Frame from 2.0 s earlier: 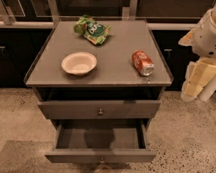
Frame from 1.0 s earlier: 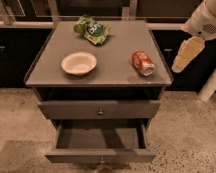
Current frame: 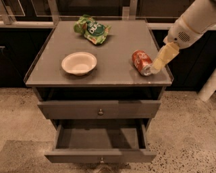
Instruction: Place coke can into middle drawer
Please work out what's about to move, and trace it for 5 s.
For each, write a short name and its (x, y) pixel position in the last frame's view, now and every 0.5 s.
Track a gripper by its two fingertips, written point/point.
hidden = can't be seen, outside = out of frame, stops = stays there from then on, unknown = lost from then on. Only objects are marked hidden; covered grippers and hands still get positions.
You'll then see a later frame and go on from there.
red coke can: (143, 63) (143, 63) (143, 63) (142, 64) (141, 67) (141, 66) (141, 65) (152, 71) (158, 80) (161, 90) (165, 101)
robot gripper: (154, 71)/(156, 61) (138, 70)/(143, 59) (130, 71)/(136, 60) (130, 71)/(136, 60) (131, 69)/(137, 61) (132, 68)/(137, 61) (133, 67)/(138, 60) (142, 72)/(147, 65) (147, 79)/(152, 73) (151, 89)/(154, 83) (154, 99)/(157, 93)

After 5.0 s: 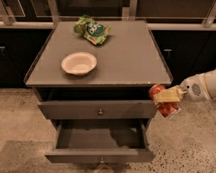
red coke can: (165, 101) (156, 116) (148, 130) (148, 134) (147, 139) (143, 139) (138, 133) (135, 133) (134, 133) (133, 134) (131, 133)
robot gripper: (154, 99)/(157, 93) (147, 113)/(150, 108) (140, 127)/(142, 124) (141, 131)/(142, 127) (141, 134)/(142, 131) (136, 134)/(138, 131) (132, 130)/(133, 127) (129, 129)/(130, 127) (128, 129)/(129, 127) (127, 130)/(129, 127) (126, 129)/(127, 128)

